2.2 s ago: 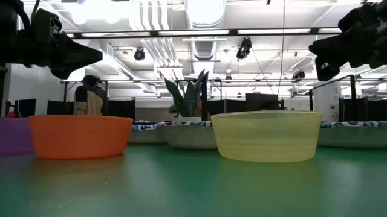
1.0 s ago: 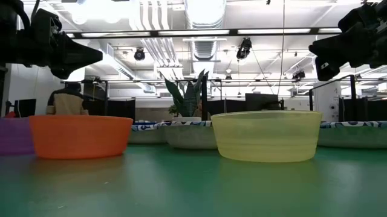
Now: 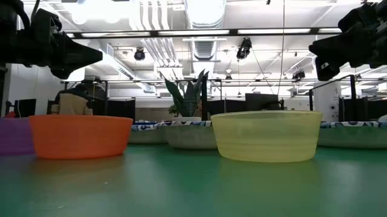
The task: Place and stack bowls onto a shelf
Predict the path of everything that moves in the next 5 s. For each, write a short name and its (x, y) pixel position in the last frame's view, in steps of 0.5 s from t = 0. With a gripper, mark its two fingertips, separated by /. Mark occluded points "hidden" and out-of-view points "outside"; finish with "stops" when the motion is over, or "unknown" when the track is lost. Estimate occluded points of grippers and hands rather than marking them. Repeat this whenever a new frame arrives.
robot's left gripper: (101, 58)/(100, 56) (101, 58)/(100, 56) (101, 49)/(100, 45) (96, 27)/(95, 22) (96, 27)/(95, 22) (96, 29)/(96, 25) (96, 28)/(95, 23) (96, 27)/(95, 23) (97, 30)/(96, 25) stops
robot's right gripper: (310, 60)/(308, 62) (310, 58)/(308, 60) (308, 27)/(306, 30) (277, 9)/(276, 12) (248, 39)/(248, 42) (252, 87)/(253, 88) (210, 99)/(211, 100) (205, 96)/(211, 100) (221, 112)/(228, 113) (226, 123)/(232, 124) (223, 132)/(227, 133)

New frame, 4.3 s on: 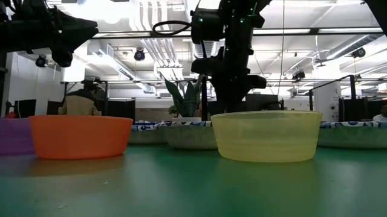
blue-patterned paper bowl: (198, 135) (196, 132) (194, 130) (211, 118) (241, 101) (243, 106) (239, 114) stops
robot's right gripper: (223, 114)/(229, 115) (222, 130)/(229, 131) (220, 128)/(221, 128) (227, 88)/(228, 88) (260, 82)/(260, 82) (259, 99)/(259, 99) (253, 113)/(259, 113) (244, 85)/(252, 87) (236, 48)/(242, 56) (233, 59)/(236, 66) (243, 102)/(241, 105)

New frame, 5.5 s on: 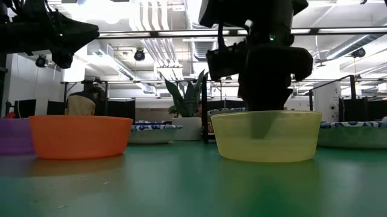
yellow plastic bowl: (267, 136) (263, 108) (258, 61) (274, 78) (281, 93) (285, 102) (291, 108) (293, 115) stops
robot's right gripper: (253, 140)/(252, 139) (256, 98)/(256, 98) (265, 63)/(265, 63) (285, 74)/(285, 74) (292, 87)/(292, 87) (295, 98)/(295, 98) (301, 97)/(301, 97) (298, 99)/(302, 98) (294, 100)/(299, 100) (304, 112)/(304, 112) (287, 110)/(287, 110)

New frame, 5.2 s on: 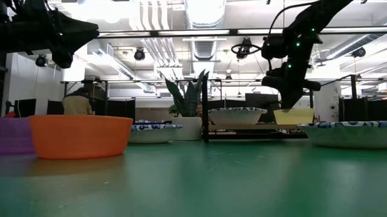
blue-patterned paper bowl: (147, 134) (147, 134) (147, 134) (147, 134) (147, 134) (147, 134) (147, 134) (147, 134) (145, 127) (169, 85) (212, 22)
robot's left gripper: (98, 33)/(97, 29) (98, 33)/(97, 28) (101, 39)/(100, 34) (110, 33)/(109, 28) (129, 27)/(128, 21) (148, 85)/(148, 83) (144, 113)/(144, 117) (142, 130)/(142, 137) (141, 133)/(141, 133) (161, 69)/(161, 69) (204, 14)/(204, 14)
robot's right gripper: (284, 111)/(284, 111) (273, 101)/(273, 101) (257, 72)/(257, 72) (257, 47)/(257, 47) (276, 41)/(276, 41) (294, 15)/(294, 15) (302, 33)/(302, 33) stops

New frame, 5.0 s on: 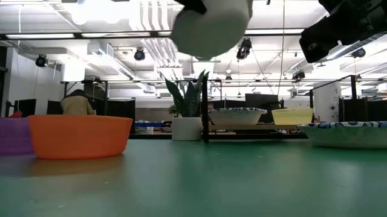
blue-patterned paper bowl: (212, 22) (222, 40) (233, 59) (234, 71) (231, 77) (231, 86) (233, 102) (233, 102) (232, 105) (233, 106) (233, 108)
robot's left gripper: (204, 14)/(204, 14) (232, 25)/(232, 25) (235, 57)/(235, 57) (235, 73)/(235, 73) (234, 73)/(234, 73) (233, 78)/(235, 80) (232, 68)/(236, 70) (231, 77)/(232, 77) (231, 97)/(231, 98) (241, 89)/(241, 89) (237, 97)/(237, 97)
robot's right gripper: (302, 34)/(302, 34) (321, 10)/(321, 10) stops

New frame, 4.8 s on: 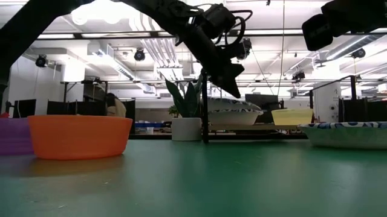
robot's left gripper: (239, 97)/(239, 97) (236, 94)/(236, 94) (229, 98)/(229, 98) (232, 53)/(232, 53) outside outside (143, 28)/(143, 28) (132, 39)/(132, 39) (132, 48)/(132, 48) stops
robot's right gripper: (324, 8)/(324, 8) (324, 9)/(324, 9) (324, 10)/(324, 10) (290, 35)/(290, 35) (255, 47)/(255, 47) (240, 68)/(240, 68) (267, 72)/(267, 72) (275, 46)/(278, 54) (329, 35)/(328, 40) (356, 70)/(342, 79) outside/(381, 98)

